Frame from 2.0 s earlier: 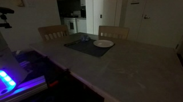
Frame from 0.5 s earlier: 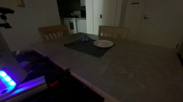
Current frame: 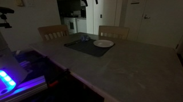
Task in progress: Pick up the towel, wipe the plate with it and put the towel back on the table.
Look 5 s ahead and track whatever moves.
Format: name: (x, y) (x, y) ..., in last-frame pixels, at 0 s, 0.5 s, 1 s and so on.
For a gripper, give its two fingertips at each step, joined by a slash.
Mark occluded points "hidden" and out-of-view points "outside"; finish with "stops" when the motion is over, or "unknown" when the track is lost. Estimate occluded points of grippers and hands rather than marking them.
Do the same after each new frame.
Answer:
gripper: (97, 4)/(88, 6) (95, 10)/(86, 11) (95, 11)/(86, 11) (94, 12)/(85, 13) (96, 16)/(88, 17) (94, 21)/(87, 21) (93, 22)/(86, 22) (89, 28)/(82, 27) (86, 31)/(79, 30) (87, 35)/(80, 34) (88, 36)/(81, 35)

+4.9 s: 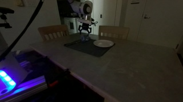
blue towel: (85, 38) (85, 38) (85, 38) (86, 38) (87, 37) (92, 34) (98, 34) (101, 36) (100, 39) (100, 41) (100, 42)
gripper: (88, 36)/(81, 34) (87, 36)/(81, 35) (87, 37)/(83, 37) (85, 37)/(85, 37) (87, 35)/(86, 35) (92, 32)/(91, 32) (99, 32)/(99, 32) (101, 34)/(100, 34) (99, 37)/(98, 38) (99, 40)/(99, 40) (98, 43)/(97, 43)

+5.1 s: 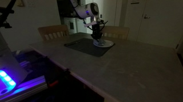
blue towel: (99, 42) (101, 43) (103, 43) (104, 43) (105, 42) (105, 42) (101, 41) (102, 42) (104, 43) stops
gripper: (98, 43)/(97, 43) (99, 44)/(99, 44) (100, 45)/(100, 45) (105, 46)/(104, 46) (108, 45)/(107, 45) (104, 42)/(104, 42) (98, 41)/(98, 41) (98, 44)/(98, 43) (101, 45)/(101, 45) (103, 44)/(103, 44) (103, 43)/(103, 43)

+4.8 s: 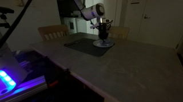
blue towel: (106, 43) (102, 42) (100, 42) (101, 44) (102, 45) (104, 44) (103, 42) (99, 42) (99, 40) (100, 37) (101, 34)
gripper: (104, 43)/(104, 43) (101, 42)/(101, 42) (97, 43)/(97, 43) (97, 46)/(96, 46) (101, 47)/(100, 47) (102, 45)/(101, 45) (102, 43)/(101, 43) (97, 42)/(97, 42) (99, 45)/(98, 45) (101, 41)/(101, 40) (101, 31)/(100, 31)

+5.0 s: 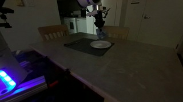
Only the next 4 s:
blue towel: (101, 34) (98, 29) (93, 29) (89, 33) (87, 37) (87, 37) (87, 35) (84, 36) (83, 38)
gripper: (101, 31)/(100, 31) (98, 26)/(97, 26) (93, 27)/(92, 27) (88, 31)/(87, 31) (86, 37)/(86, 37) (86, 38)/(86, 37) (86, 34)/(86, 34) (84, 34)/(83, 34) (83, 37)/(83, 36)

